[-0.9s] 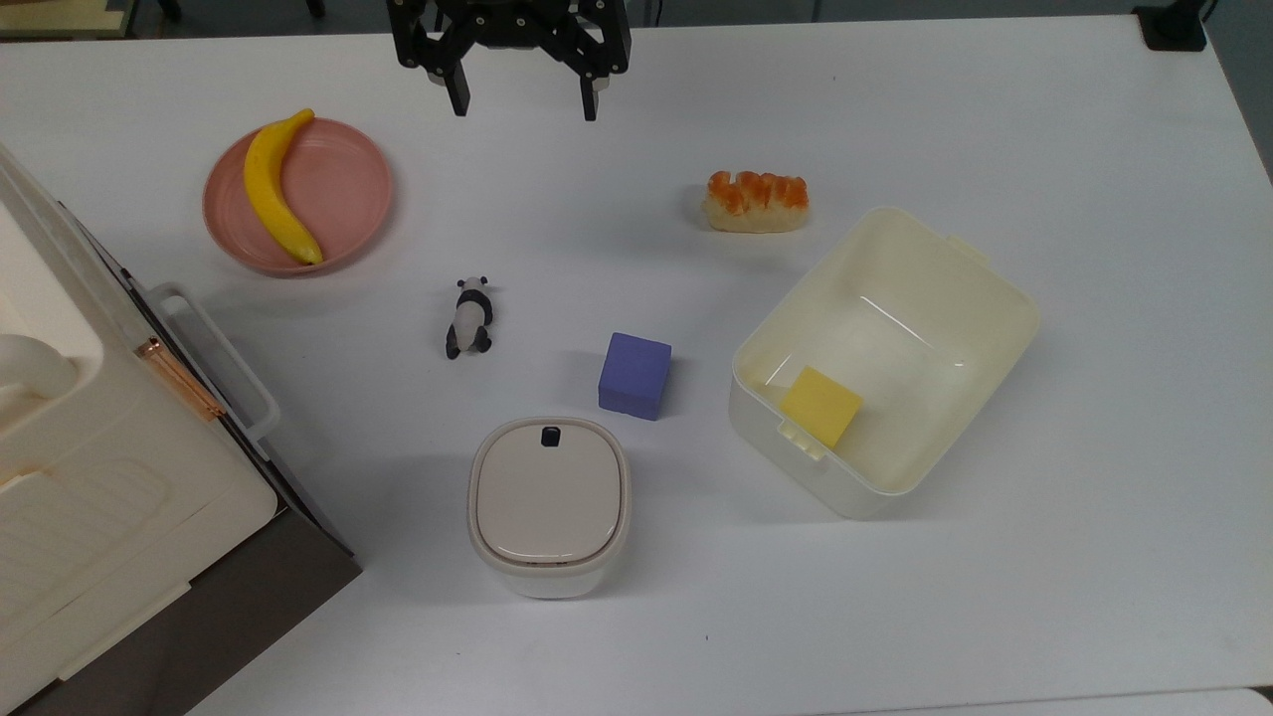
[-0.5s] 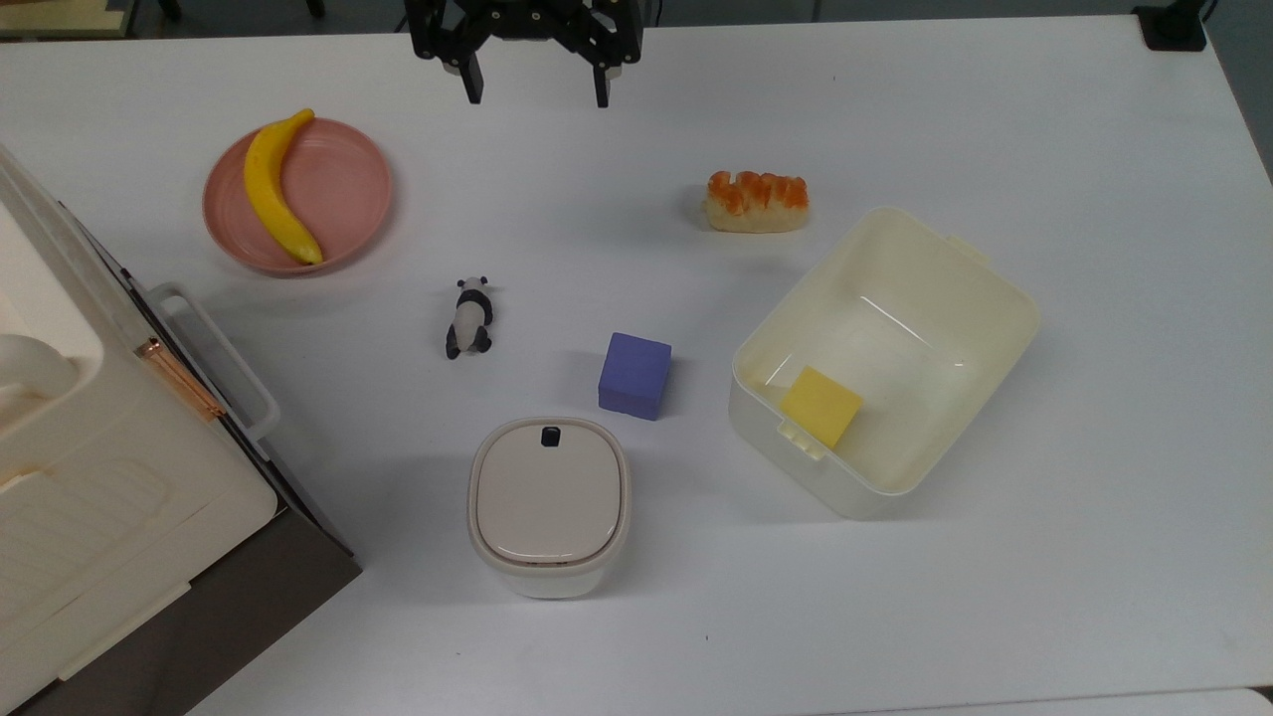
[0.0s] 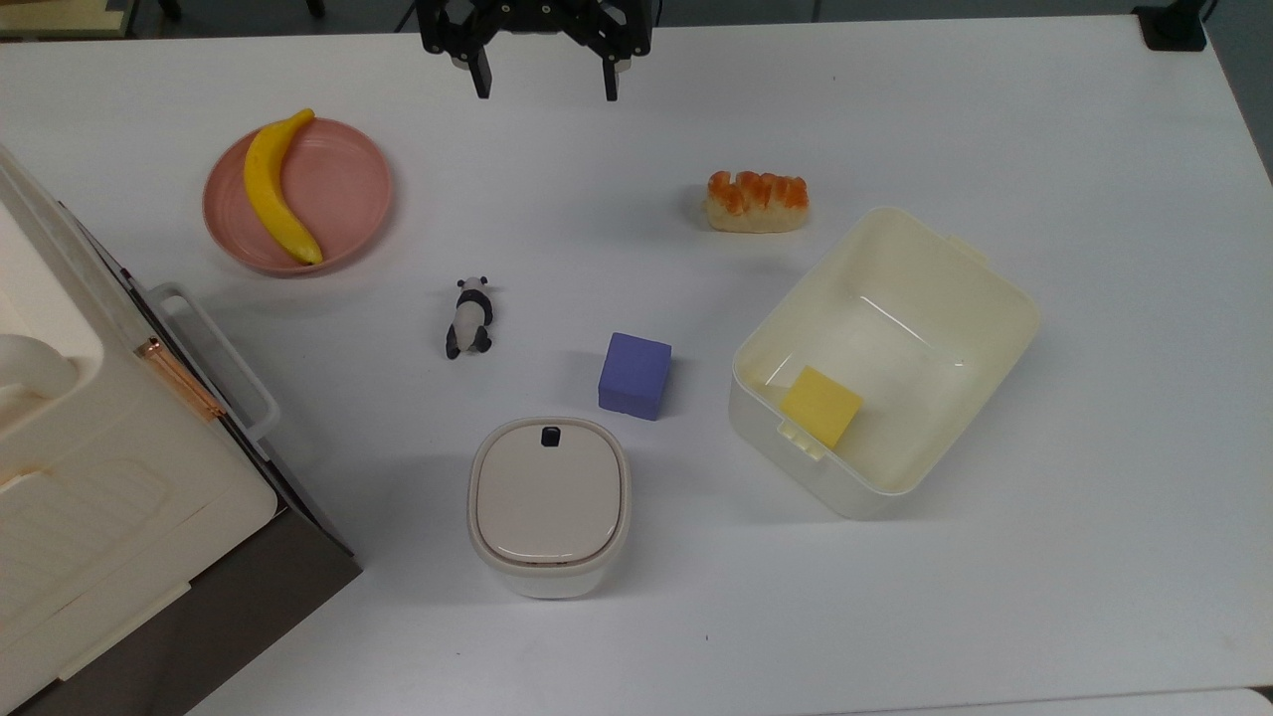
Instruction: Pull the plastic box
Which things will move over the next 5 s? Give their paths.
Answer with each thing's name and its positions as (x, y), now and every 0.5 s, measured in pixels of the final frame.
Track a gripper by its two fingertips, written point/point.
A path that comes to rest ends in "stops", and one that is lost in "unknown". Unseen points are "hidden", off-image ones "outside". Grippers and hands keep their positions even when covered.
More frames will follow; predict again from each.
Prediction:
translucent plastic box: (883, 364) (883, 364) (883, 364) (883, 364) (883, 364) (883, 364) (872, 353) (843, 338) (824, 328) stops
yellow cube: (820, 408) (820, 408) (820, 408) (820, 408) (820, 408) (820, 408) (814, 400) (787, 387) (770, 378) stops
gripper: (490, 90)/(606, 92) (499, 102)/(612, 104) (525, 151)/(633, 146) (718, 239)/(805, 193) (809, 301)/(876, 249) (825, 334)/(875, 277) (788, 320)/(825, 254) (727, 289)/(772, 222) (683, 272)/(729, 204) (644, 244)/(720, 191) (530, 176)/(639, 168)

